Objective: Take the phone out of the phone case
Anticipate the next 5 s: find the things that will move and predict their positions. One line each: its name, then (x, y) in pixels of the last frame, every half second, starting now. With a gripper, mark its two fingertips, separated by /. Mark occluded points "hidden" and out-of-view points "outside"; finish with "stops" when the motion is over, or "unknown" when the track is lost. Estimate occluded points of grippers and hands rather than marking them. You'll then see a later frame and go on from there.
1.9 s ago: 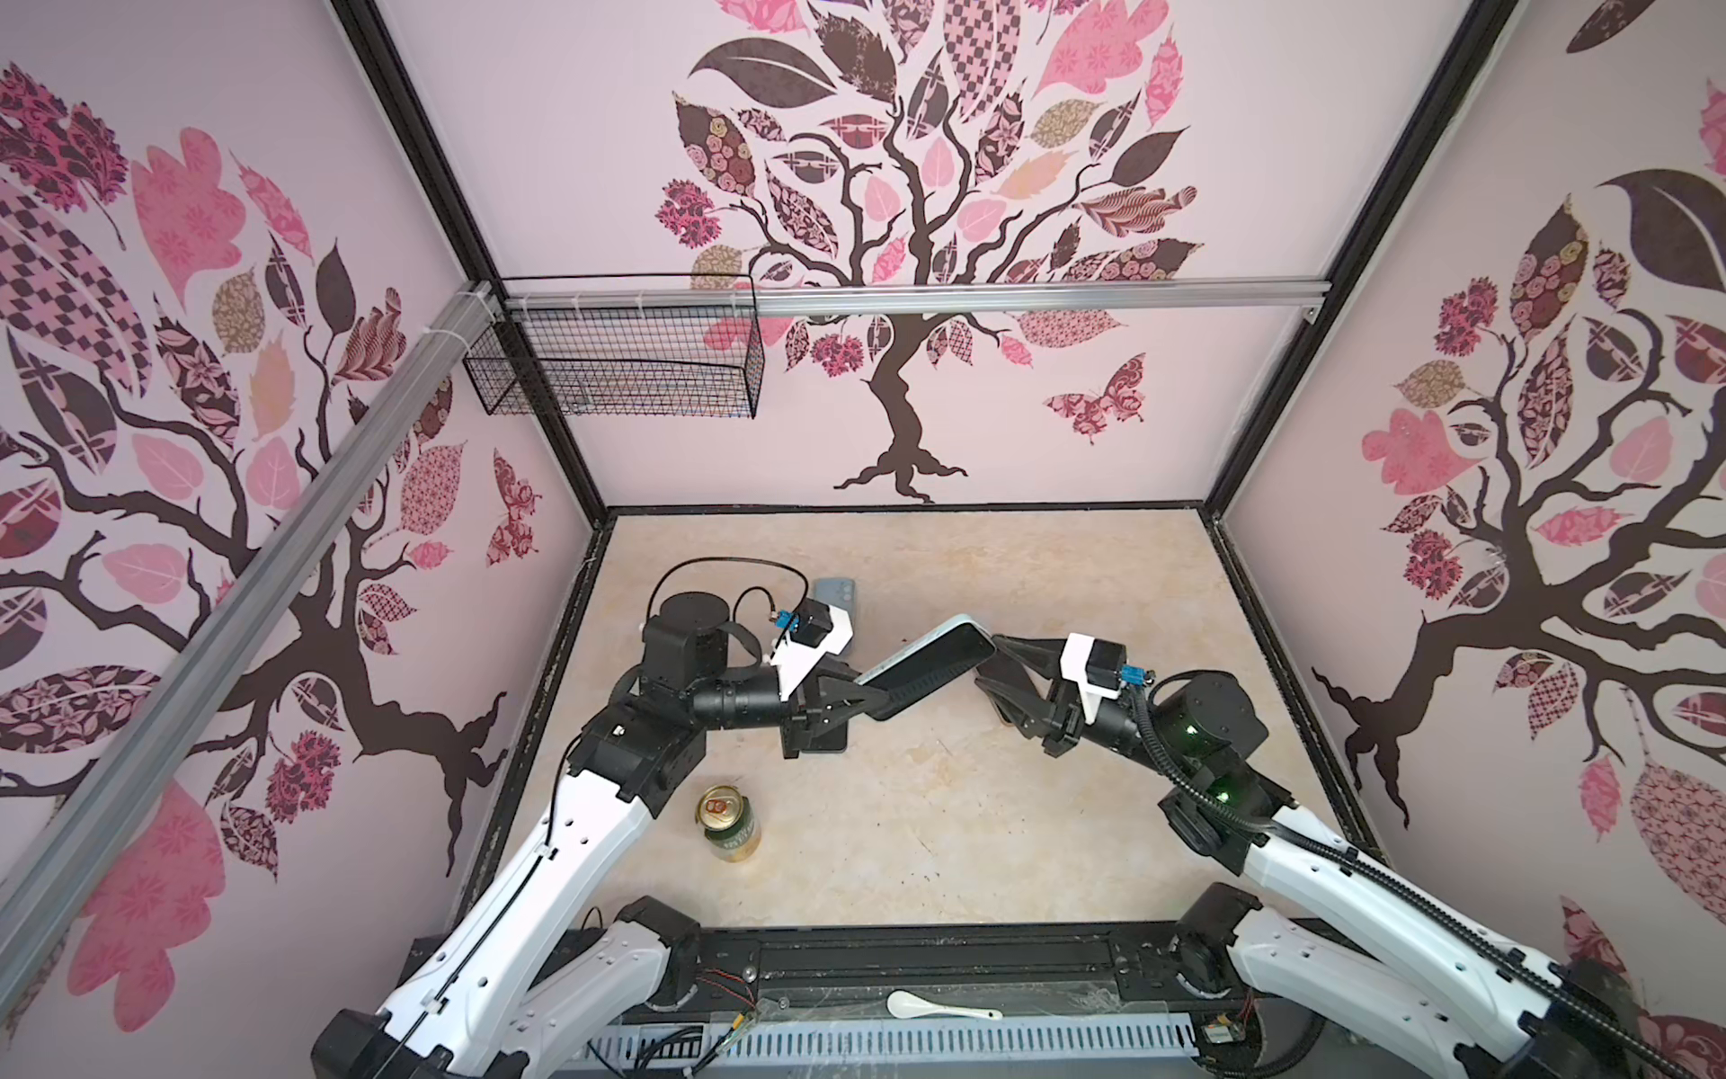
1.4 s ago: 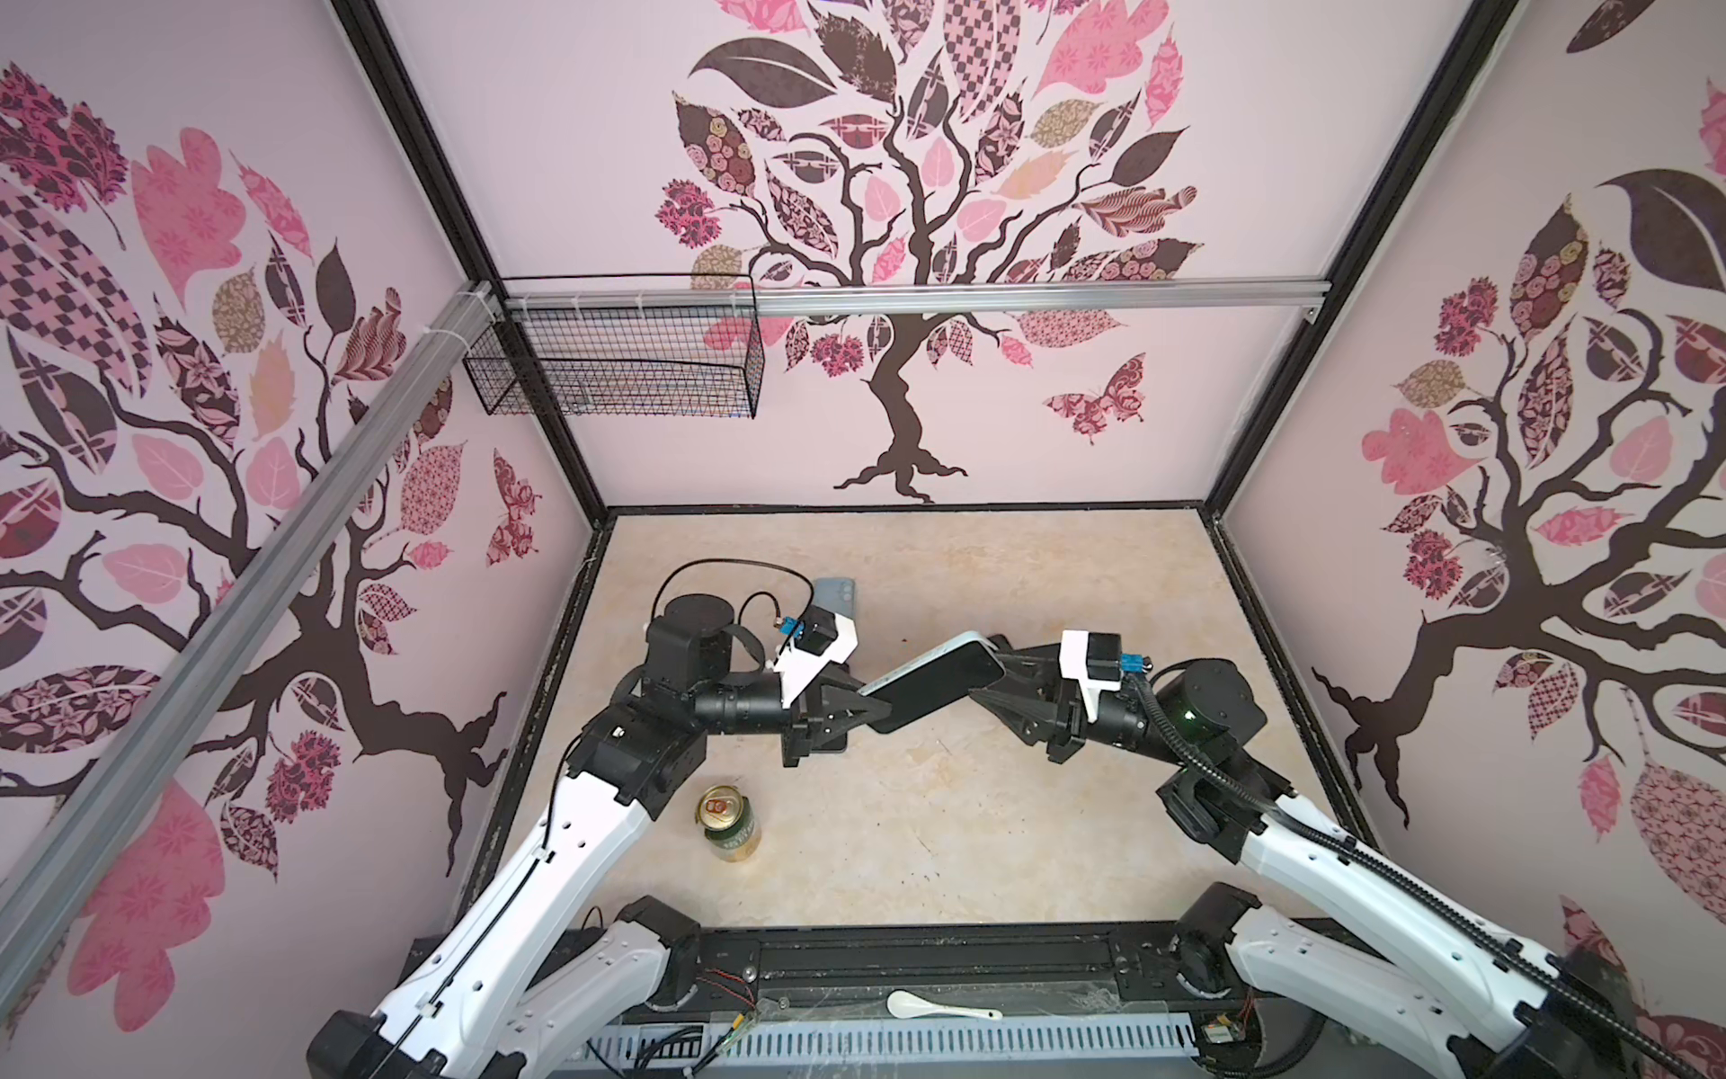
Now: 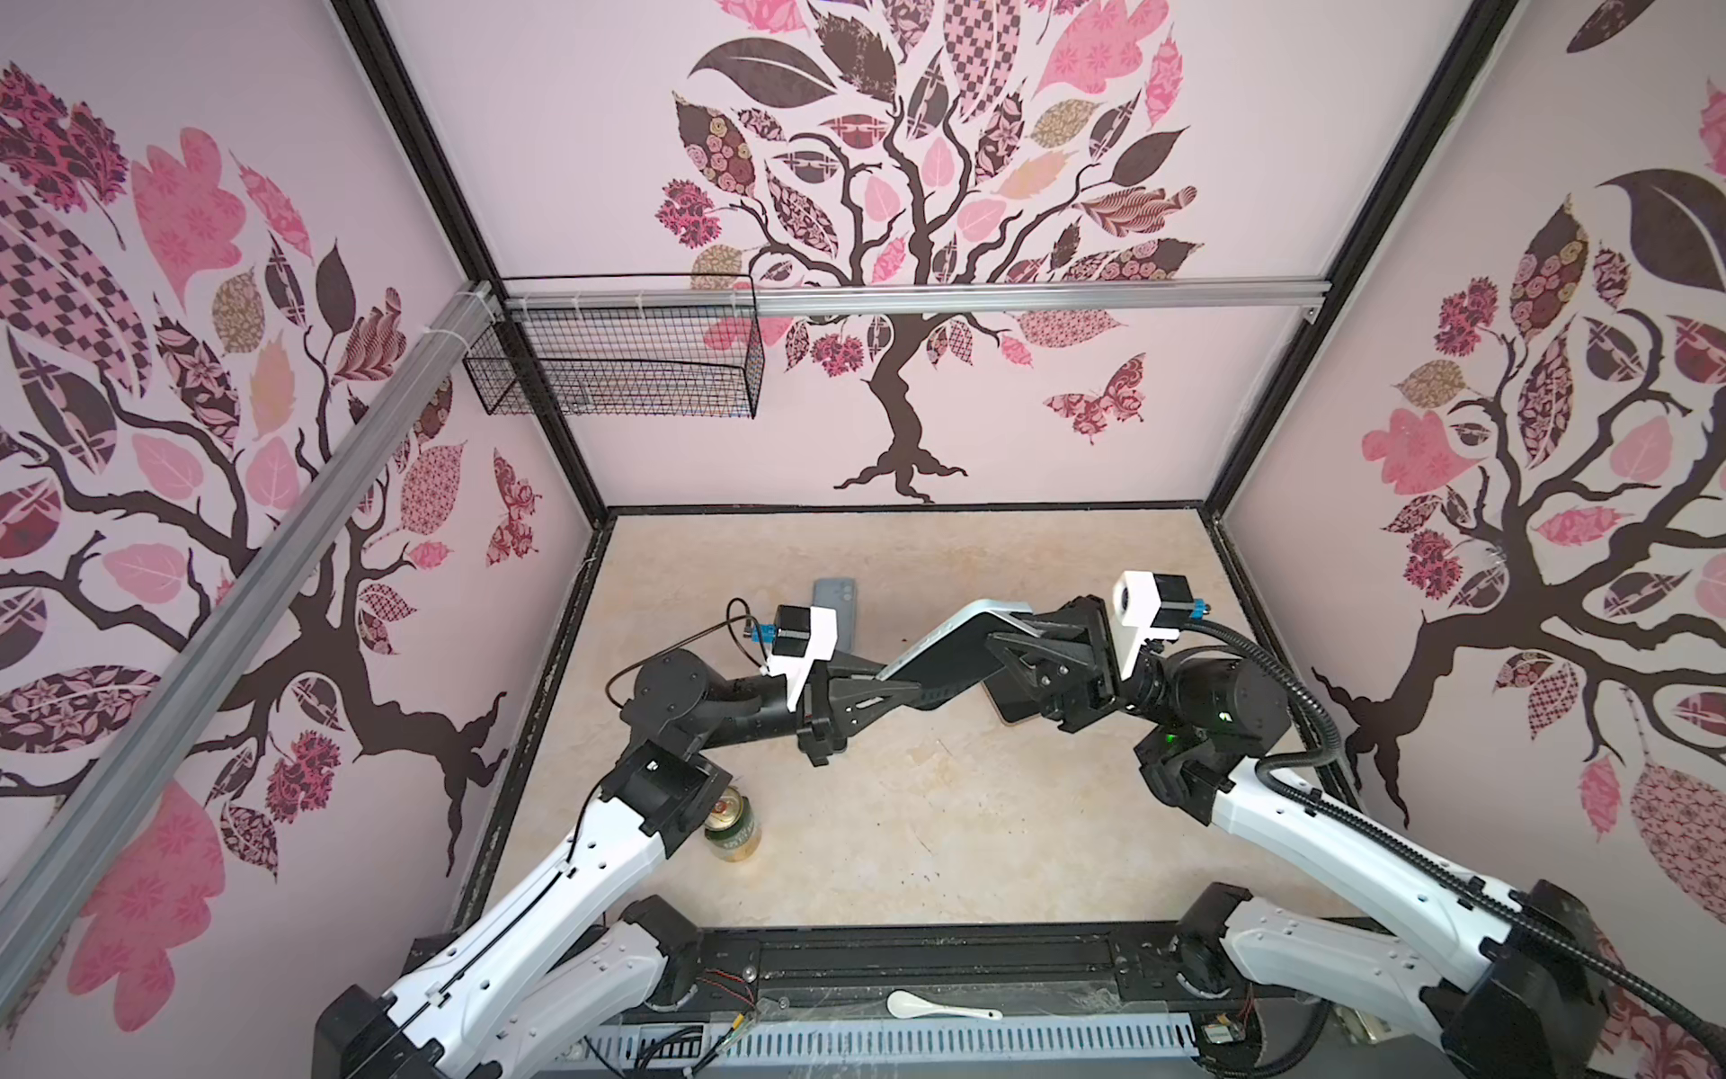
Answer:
black phone: (952, 658) (944, 672) (965, 705) (961, 730) (960, 736) (960, 736) (960, 736) (960, 736) (965, 745) (960, 756) (936, 758)
light blue phone case: (952, 650) (944, 664) (965, 697) (959, 720) (955, 723) (955, 723) (953, 723) (951, 722) (921, 706) (871, 682) (812, 658)
robot's left gripper: (917, 677)/(919, 685) (910, 656)/(920, 692) (883, 658)/(908, 708) (892, 667)/(918, 707) (929, 690)/(949, 724) (933, 696)/(949, 725) (937, 703)/(948, 724) (937, 714)/(939, 717) (906, 681)/(908, 683) (874, 654)/(876, 656) (805, 647)/(808, 648)
robot's right gripper: (986, 640)/(985, 630) (970, 656)/(969, 645) (958, 704)/(959, 694) (940, 729)/(939, 719) (933, 742)/(932, 733) (933, 742)/(932, 733) (933, 742)/(932, 732) (935, 742)/(934, 732) (945, 755)/(944, 745) (941, 754)/(941, 744) (924, 719)/(929, 714)

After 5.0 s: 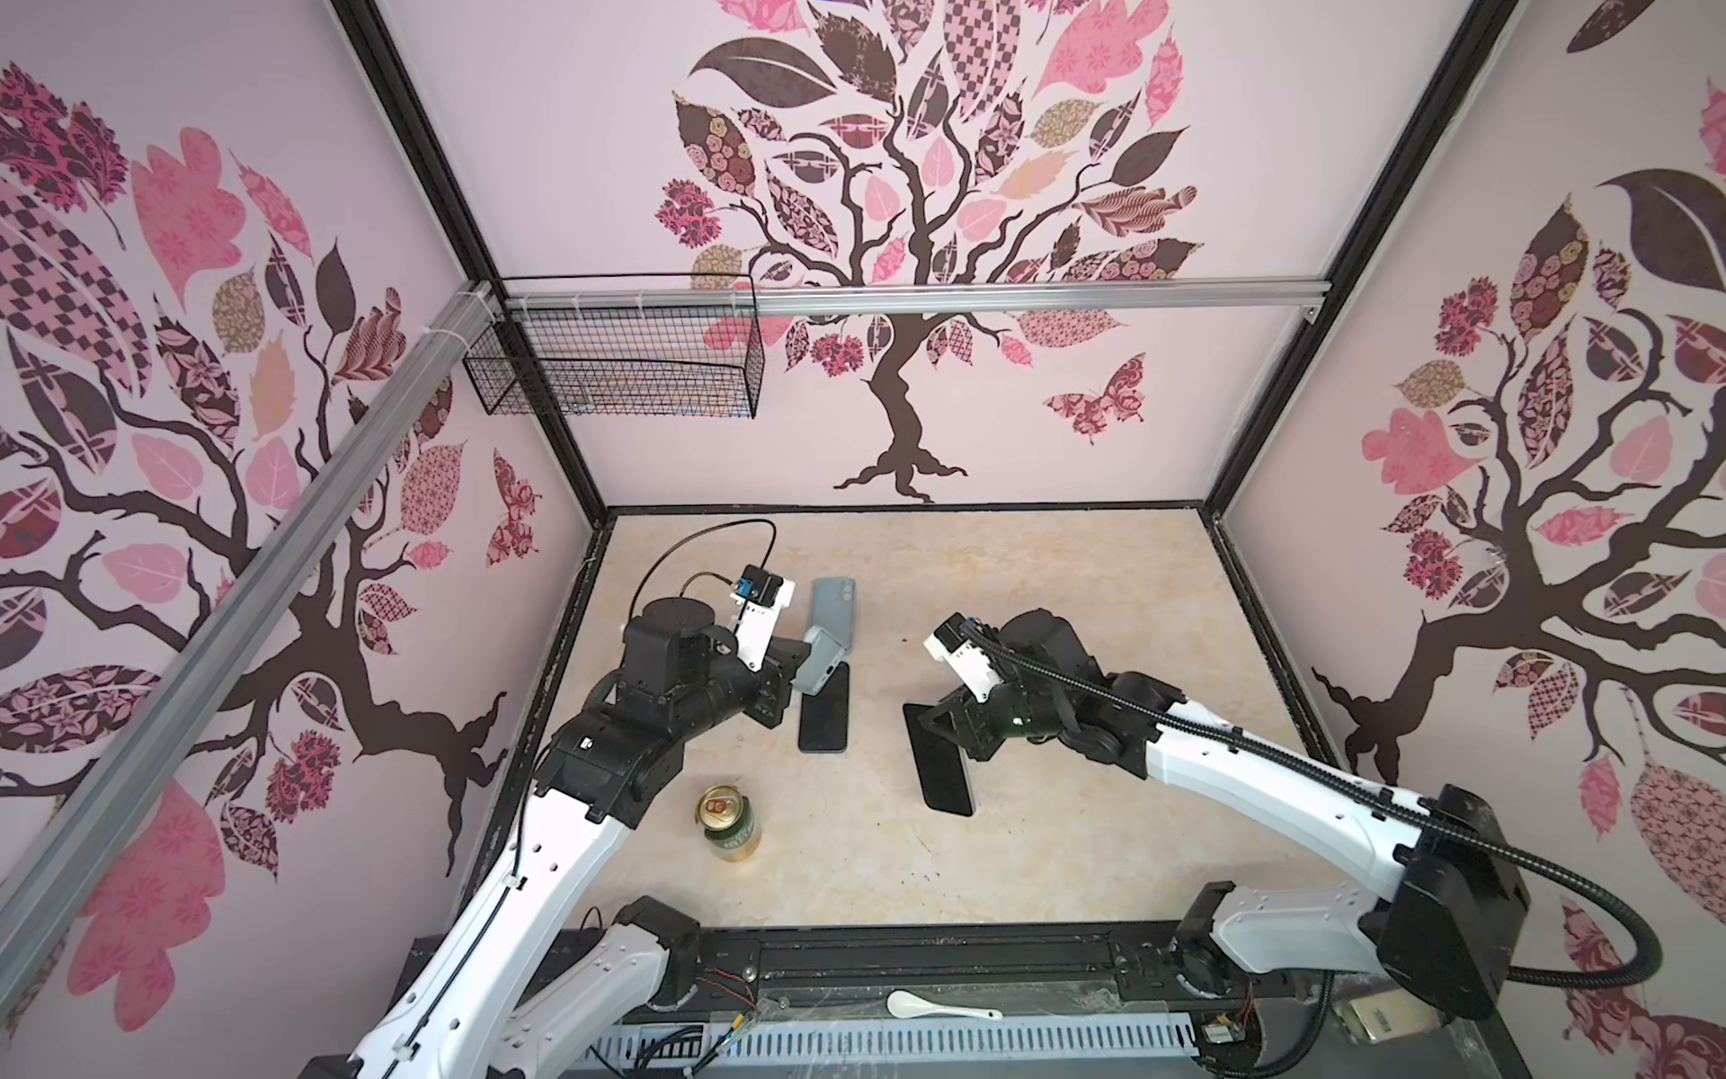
black phone: (936, 758) (926, 733) (908, 715) (891, 709) stops
robot's right gripper: (924, 719)/(929, 714) (940, 693)/(945, 693) (904, 679)/(909, 681) (885, 673)/(890, 675) (884, 677)/(888, 679) (883, 671)/(887, 673) (883, 669)/(891, 674) (888, 669)/(895, 673) (894, 673)/(899, 676) stops

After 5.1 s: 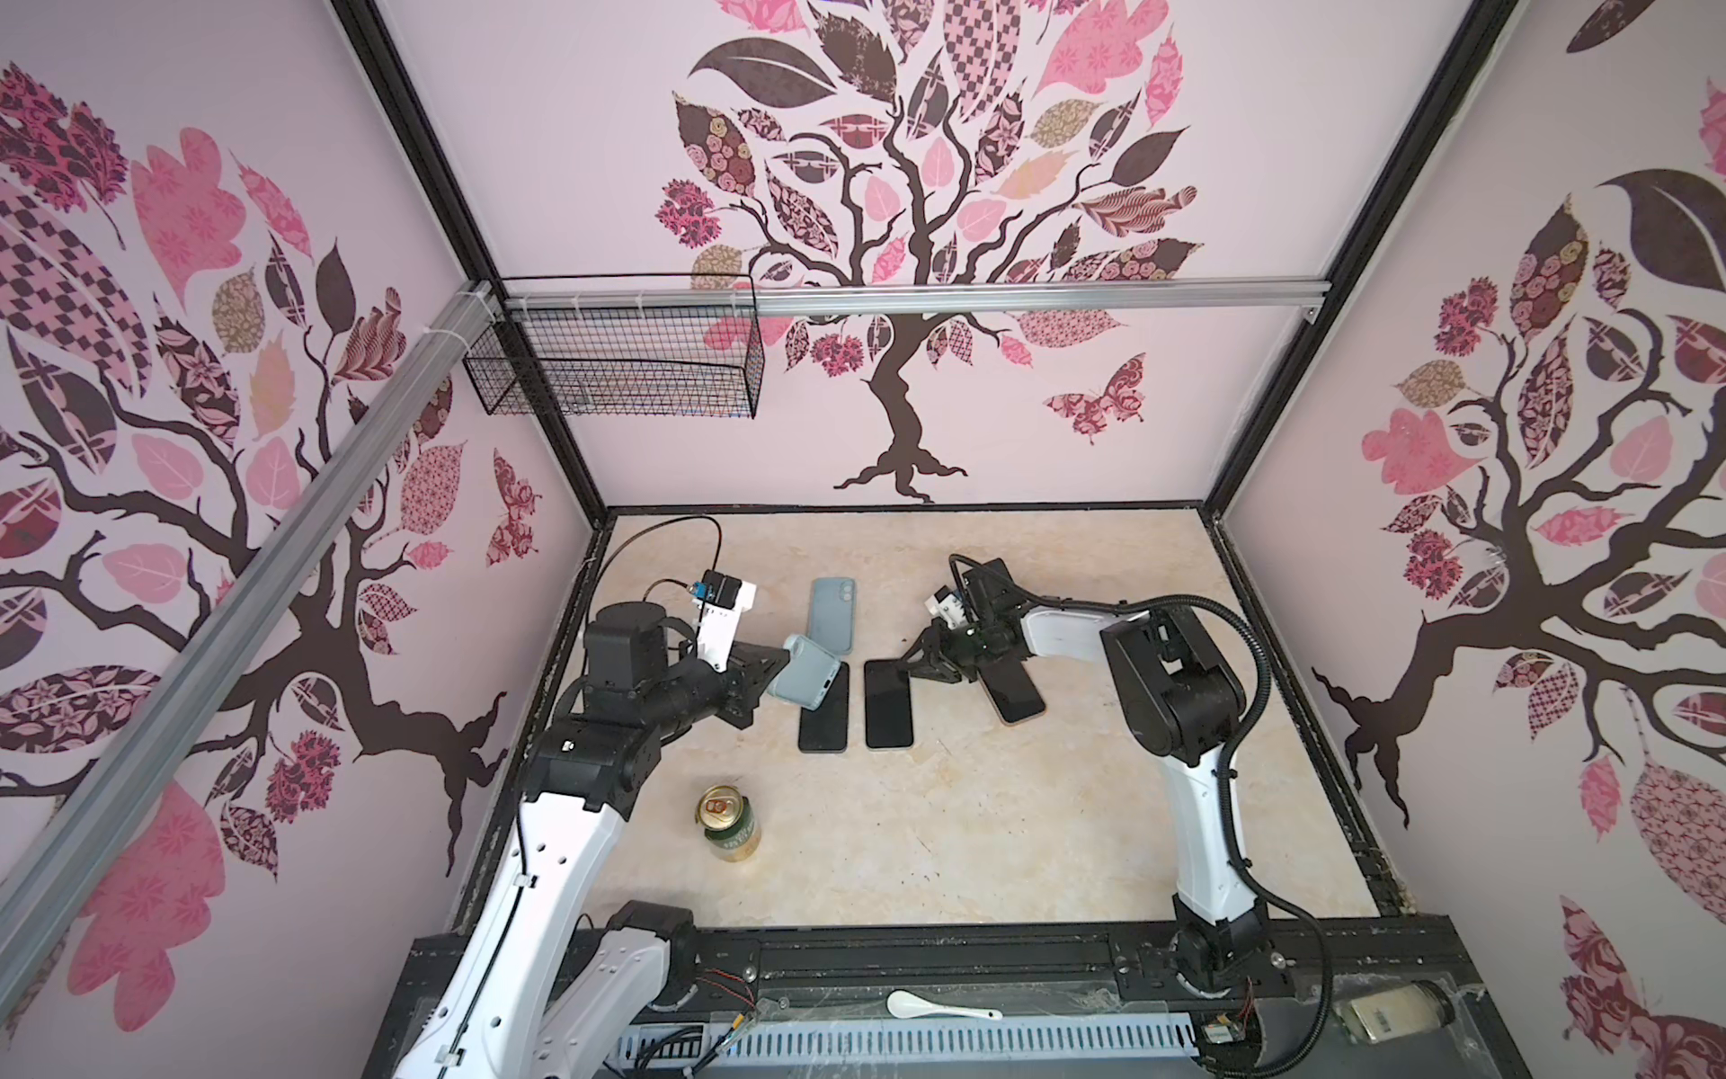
light blue phone case: (804, 672) (825, 681) (860, 704) (898, 728) (901, 732) (901, 734) (905, 724) (914, 701) (909, 653) (906, 599) (885, 588)
robot's left gripper: (784, 654)/(786, 655) (797, 661)/(798, 661) (867, 687)/(868, 688) (873, 693)/(873, 694) (877, 696)/(878, 697) (879, 698)/(880, 699) (879, 697)/(880, 698) (838, 652)/(866, 670) (808, 648)/(848, 653) (768, 615)/(829, 606) (775, 624)/(832, 611)
robot's right gripper: (901, 665)/(911, 672) (926, 653)/(947, 661) (973, 647)/(991, 633) (953, 710)/(967, 681) (929, 725)/(944, 694) (918, 727)/(929, 705) (924, 714)/(924, 714) (942, 687)/(942, 687) (938, 647)/(938, 647) (930, 599)/(930, 599) (910, 586)/(910, 586)

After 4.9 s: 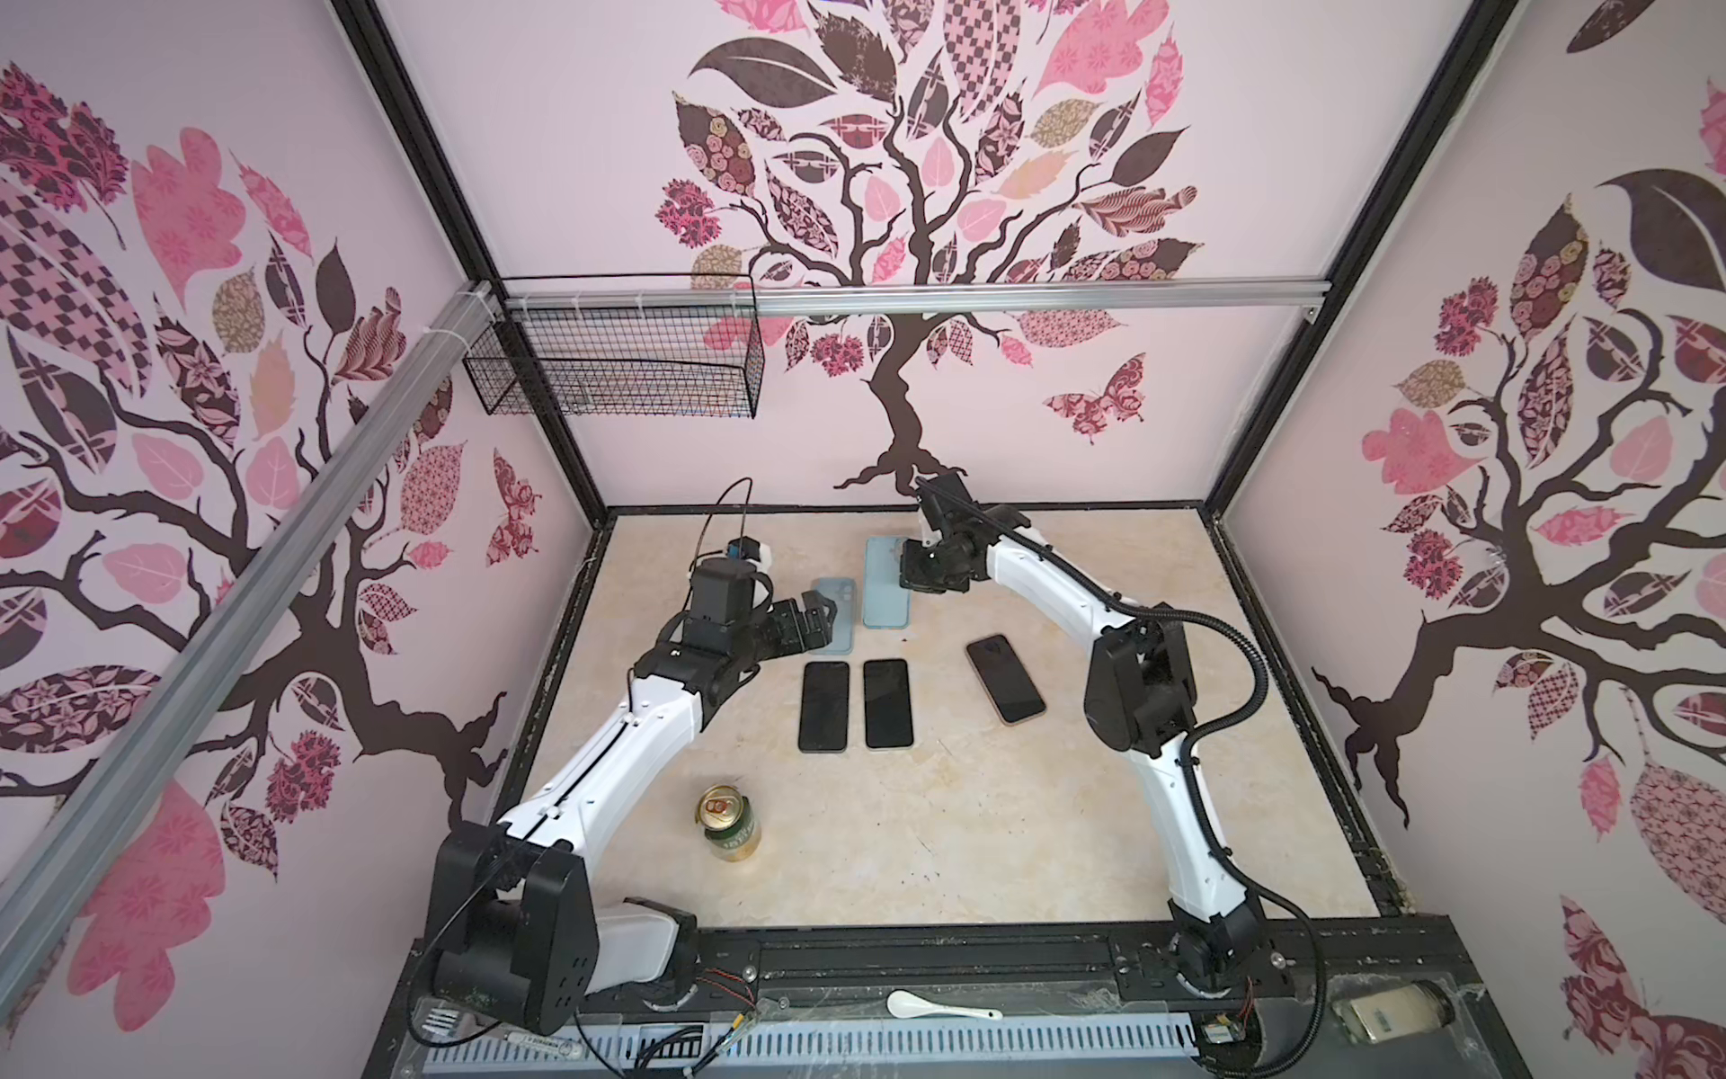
robot's left gripper: (776, 619)/(833, 606) (769, 631)/(824, 616) (774, 634)/(828, 619) (776, 638)/(830, 623) (821, 653)/(877, 648) (887, 691)/(946, 688) (897, 695)/(954, 690) (890, 688)/(948, 683) (881, 675)/(937, 668) stops
robot's right gripper: (912, 579)/(912, 579) (909, 604)/(910, 604) (906, 607)/(906, 607) (901, 607)/(910, 608) (922, 619)/(937, 619) (1000, 660)/(1023, 660) (987, 651)/(1042, 656) (979, 654)/(1035, 657) (964, 658)/(1020, 654) stops

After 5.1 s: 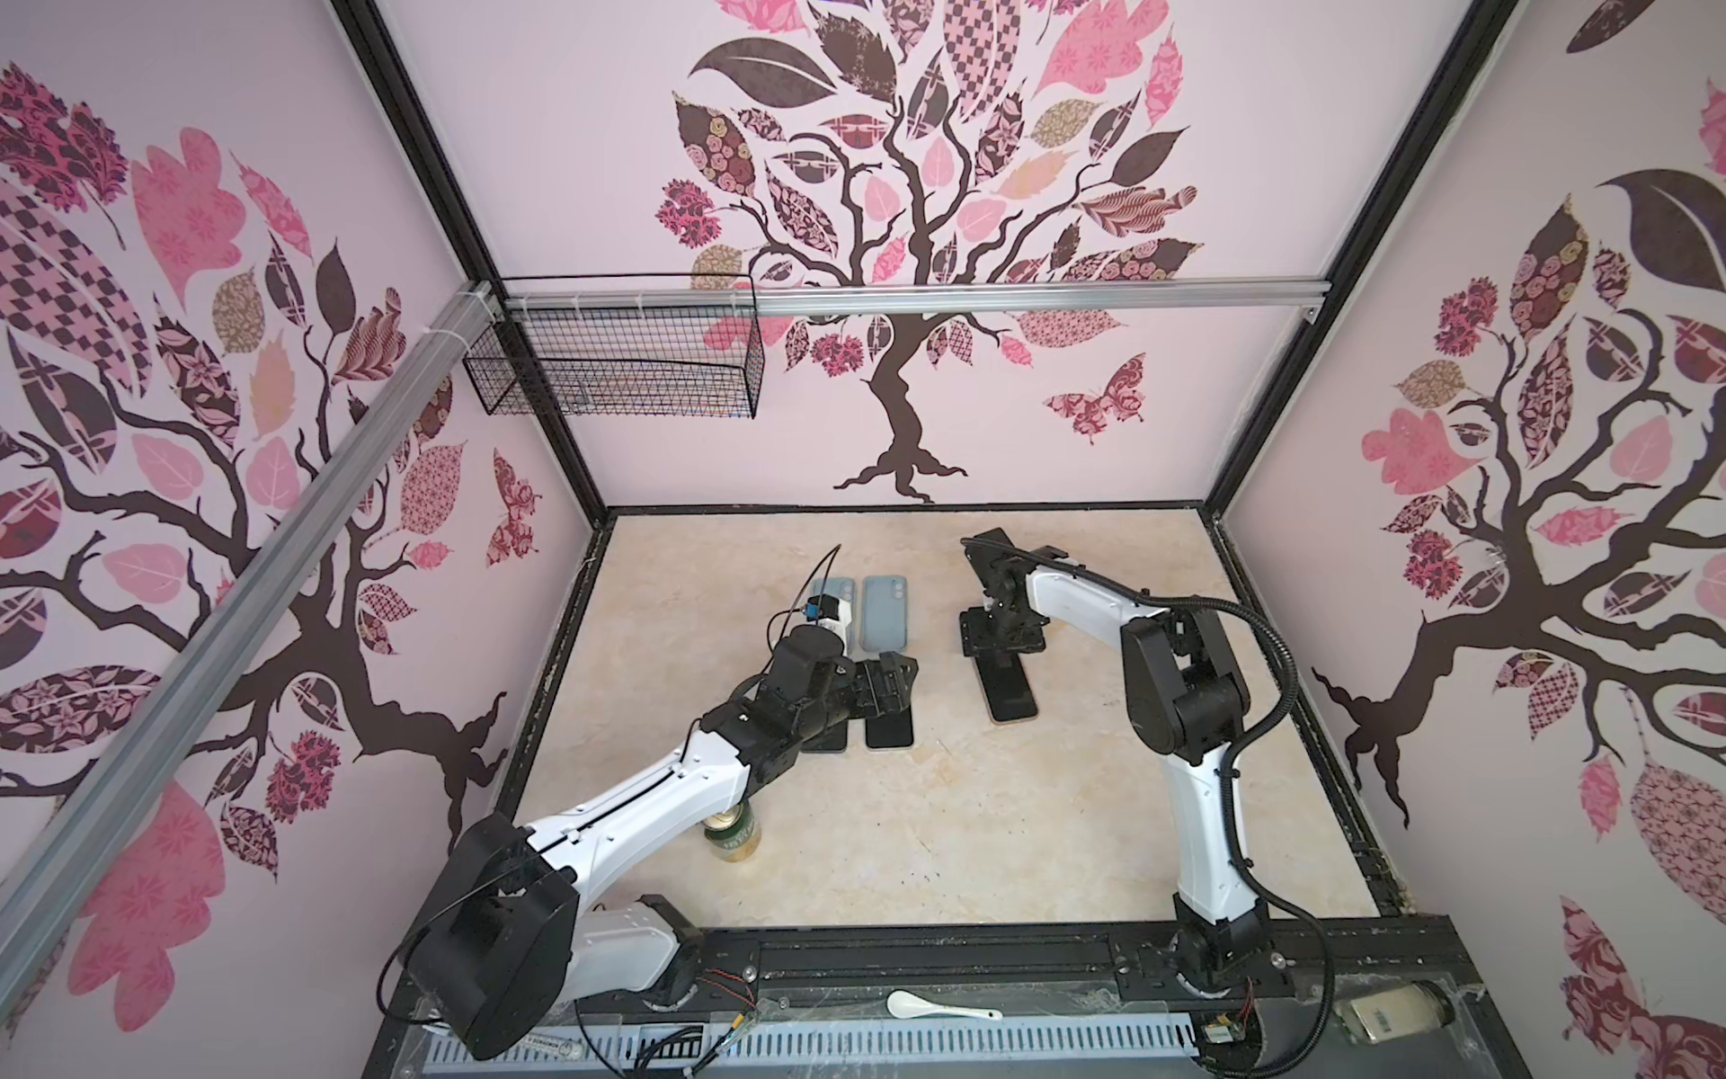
black phone in pink case: (1003, 677) (1025, 699) (1017, 709) (1003, 712) (1003, 712) (1001, 702) (992, 691) (944, 667) (879, 655) (858, 680) (874, 699)
robot's left gripper: (859, 674)/(916, 665) (894, 699)/(948, 696) (948, 717)/(993, 718) (965, 720)/(996, 721) (972, 720)/(990, 721) (978, 716)/(988, 717) (980, 703)/(985, 704) (926, 678)/(932, 679) (864, 674)/(870, 675) (838, 698)/(844, 701) (844, 716)/(849, 720)
robot's right gripper: (974, 652)/(1018, 649) (1004, 663)/(1047, 678) (1012, 664)/(1044, 694) (1007, 664)/(1032, 700) (1011, 666)/(1032, 705) (1008, 658)/(1026, 698) (1011, 640)/(1030, 682) (1045, 562)/(1077, 591) (1025, 579)/(1046, 574) (950, 664)/(970, 611) (970, 725)/(970, 666)

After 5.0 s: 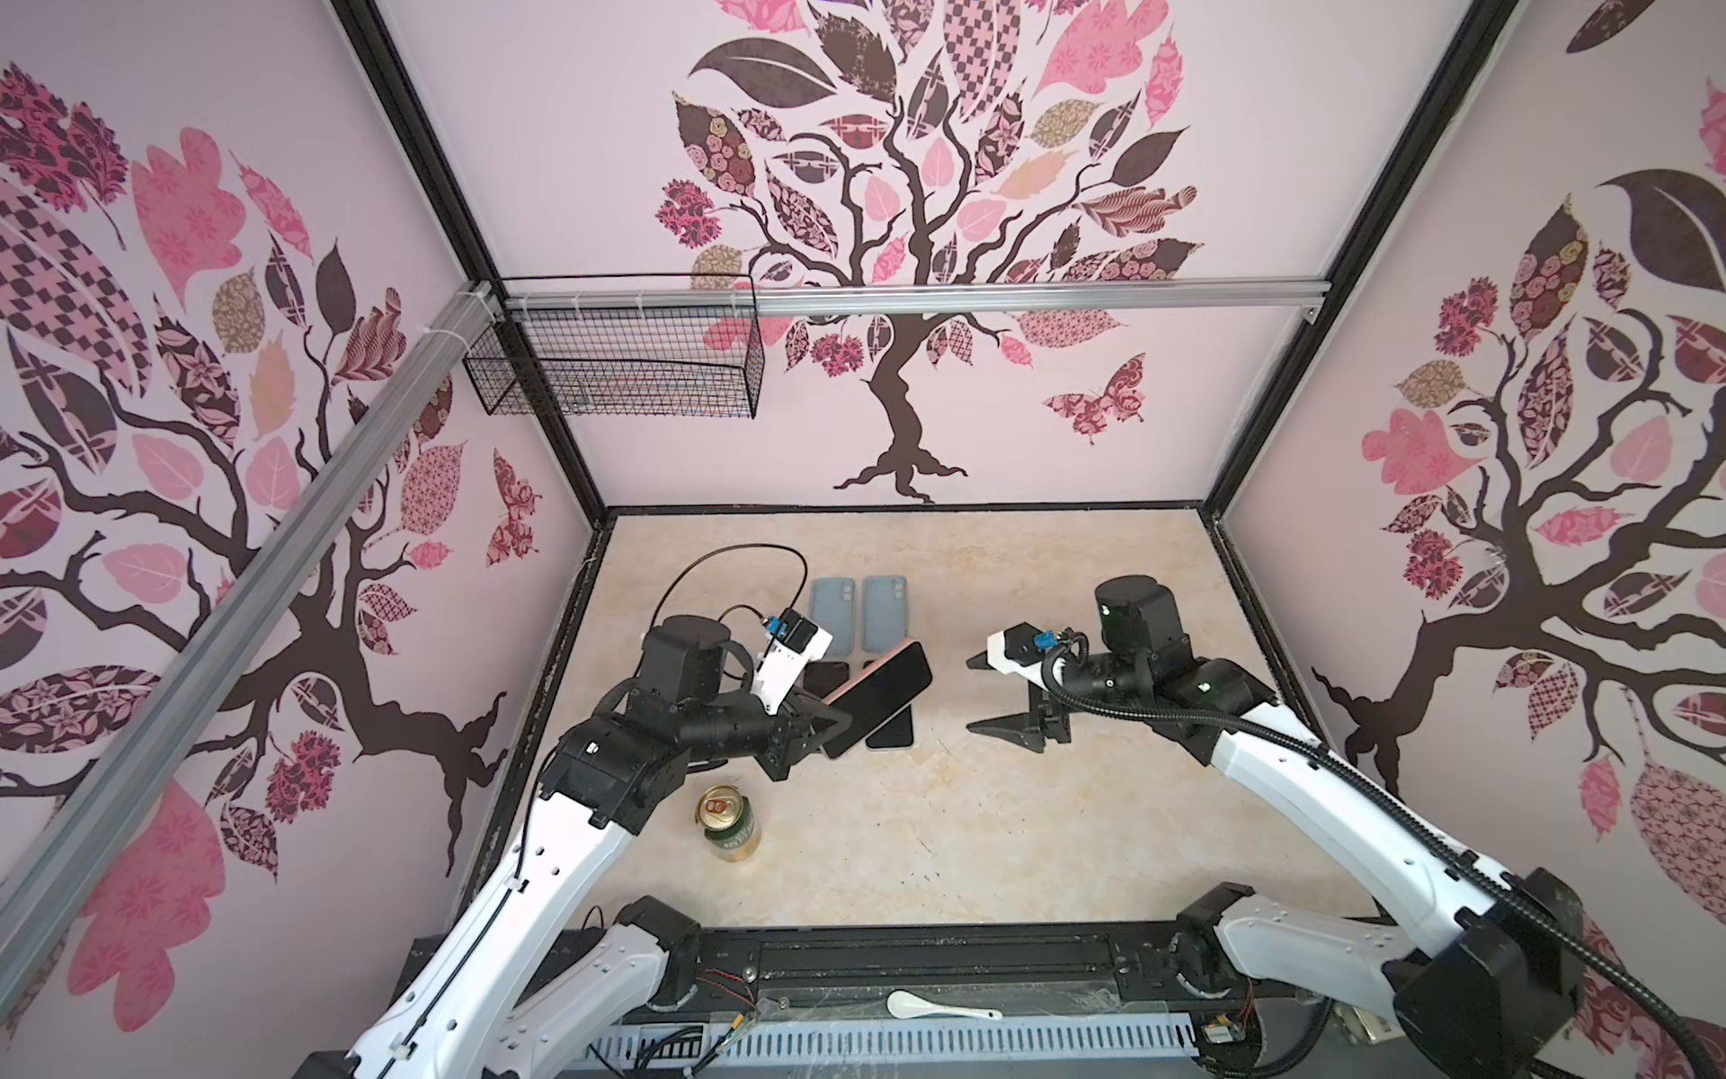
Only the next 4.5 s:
black phone in pink case: (874, 699) (893, 723) (895, 734) stops
robot's left gripper: (844, 716)/(849, 720) (858, 734)/(860, 741) stops
robot's right gripper: (970, 725)/(970, 666) (977, 750)/(969, 699) (966, 762)/(956, 721) (960, 762)/(953, 734) (957, 763)/(950, 738) (957, 760)/(951, 742) stops

